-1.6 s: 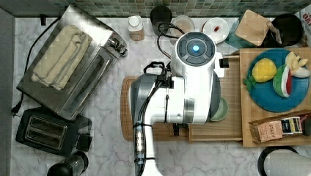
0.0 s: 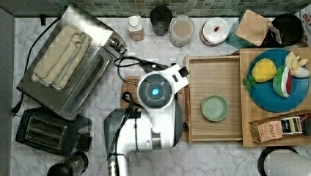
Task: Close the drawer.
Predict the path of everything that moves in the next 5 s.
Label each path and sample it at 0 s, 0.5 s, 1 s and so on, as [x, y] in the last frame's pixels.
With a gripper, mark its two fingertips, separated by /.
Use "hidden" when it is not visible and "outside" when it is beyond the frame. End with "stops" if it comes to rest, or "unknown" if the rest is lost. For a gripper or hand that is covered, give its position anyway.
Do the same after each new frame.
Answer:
wooden drawer with black handle: [213, 99] [213, 99] [213, 99] [213, 99] [213, 99] [213, 99] [214, 99] [217, 99] [226, 99] [241, 98] [254, 98]
small green bowl: [215, 108] [215, 108] [215, 108] [215, 108] [215, 108] [215, 108] [216, 108] [218, 108] [228, 108] [238, 107] hidden
gripper: [159, 88]/[154, 87] [144, 94]/[139, 94] [151, 100]/[147, 100] [155, 106]/[151, 107] [155, 109]/[152, 109] [155, 104]/[152, 104] [162, 103]/[159, 103] [175, 103]/[171, 103] [182, 100]/[178, 101] [200, 101]/[196, 102] [219, 102]/[216, 103]

